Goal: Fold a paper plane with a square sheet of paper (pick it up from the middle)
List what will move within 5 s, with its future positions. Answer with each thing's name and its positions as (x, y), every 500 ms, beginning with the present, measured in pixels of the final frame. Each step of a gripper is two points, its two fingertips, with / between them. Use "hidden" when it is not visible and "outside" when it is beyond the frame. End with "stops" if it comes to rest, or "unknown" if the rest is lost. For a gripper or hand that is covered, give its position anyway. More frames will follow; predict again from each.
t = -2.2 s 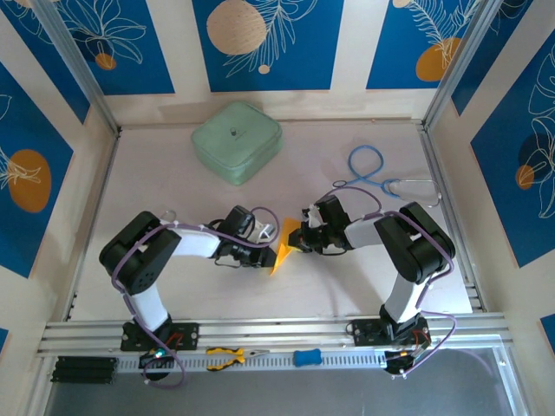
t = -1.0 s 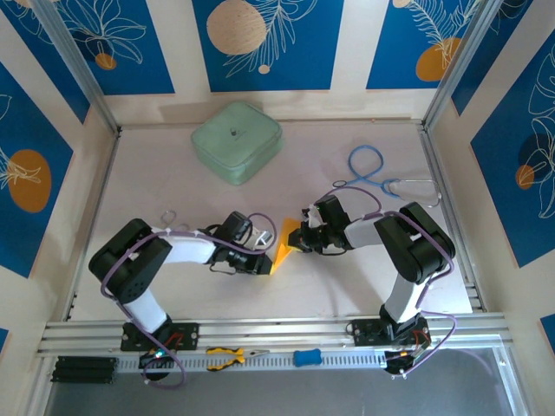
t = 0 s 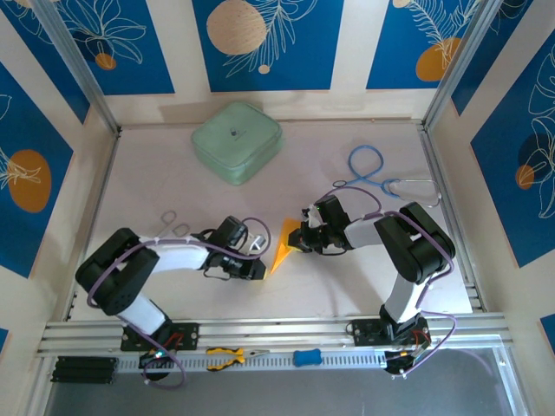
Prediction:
robot's left gripper: (264, 277)/(265, 277) (286, 255)/(286, 255) (287, 262)/(287, 262) (278, 267)/(279, 267) (268, 273)/(269, 273) (271, 264)/(272, 264) (284, 256)/(284, 256) (281, 256)/(282, 257) stops

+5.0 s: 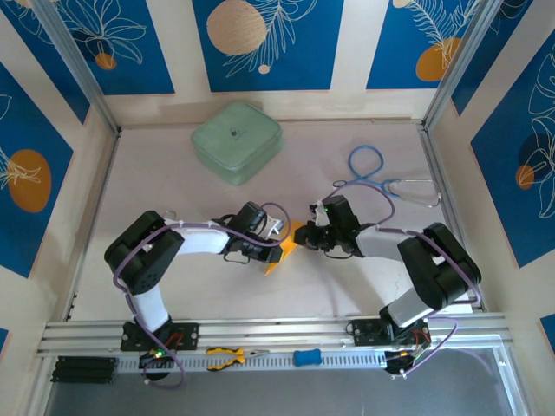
robot's left gripper: (281, 259)/(281, 259) (281, 259)/(281, 259) (281, 259)/(281, 259) (281, 259)/(281, 259) (279, 260)/(280, 260) (292, 249)/(292, 249) (288, 259)/(289, 259) (274, 269)/(275, 270) (262, 274)/(263, 274) (260, 262)/(261, 262) (260, 252)/(265, 252)
robot's right gripper: (293, 239)/(295, 239) (293, 238)/(293, 238) (309, 226)/(309, 227) (314, 214)/(316, 215) (301, 237)/(302, 238) (301, 237)/(302, 237) (301, 237)/(302, 238) (301, 237)/(302, 238) (301, 237)/(302, 238) (301, 237)/(301, 238) (298, 234)/(301, 235)

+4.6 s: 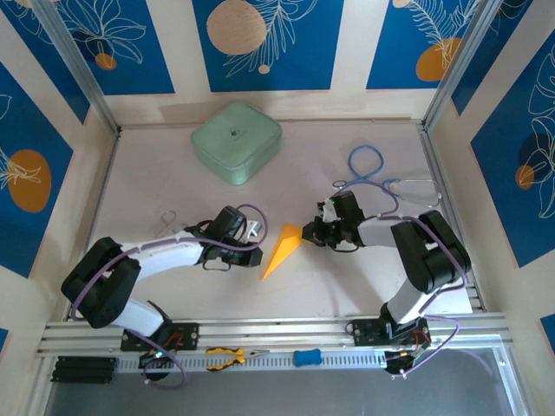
orange paper plane: (284, 245) (284, 245) (284, 245) (286, 246) (287, 246) (288, 246) (277, 240) (266, 234) stops
robot's left gripper: (259, 259)/(261, 260) (261, 254)/(266, 254) (267, 255)/(271, 254) (270, 257)/(274, 256) (272, 258)/(277, 258) (275, 261)/(279, 261) (273, 248)/(273, 248) (256, 244)/(257, 245) (257, 248)/(258, 248) (257, 249)/(260, 249) (257, 251)/(262, 252)
robot's right gripper: (301, 236)/(302, 237) (296, 241)/(299, 242) (290, 250)/(294, 252) (291, 255)/(295, 256) (289, 254)/(292, 256) (289, 256)/(292, 257) (295, 250)/(298, 251) (297, 248)/(300, 250) (275, 237)/(283, 241) (272, 242)/(275, 244) (274, 242)/(276, 243)

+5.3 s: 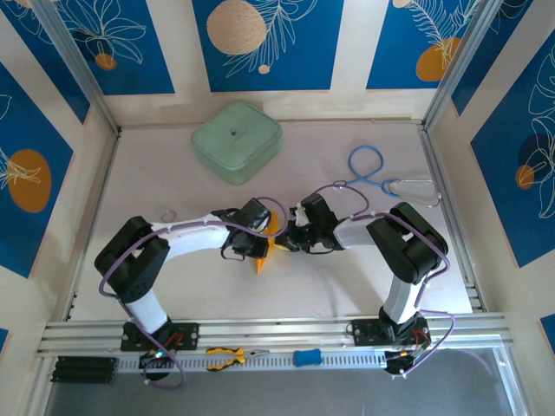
robot's left gripper: (259, 252)/(263, 253) (260, 253)/(263, 253) (260, 248)/(263, 249) (259, 250)/(263, 251) (261, 249)/(267, 250) (261, 248)/(274, 250) (261, 248)/(276, 249) (261, 246)/(276, 246) (256, 234)/(273, 234) (210, 220)/(232, 219) (151, 212)/(182, 207)
robot's right gripper: (274, 242)/(276, 243) (274, 242)/(276, 243) (288, 239)/(294, 242) (296, 239)/(301, 242) (297, 240)/(302, 244) (305, 244)/(311, 248) (310, 247)/(317, 251) (312, 247)/(319, 251) (318, 242)/(327, 247) (343, 213)/(364, 216) (360, 202)/(381, 204)

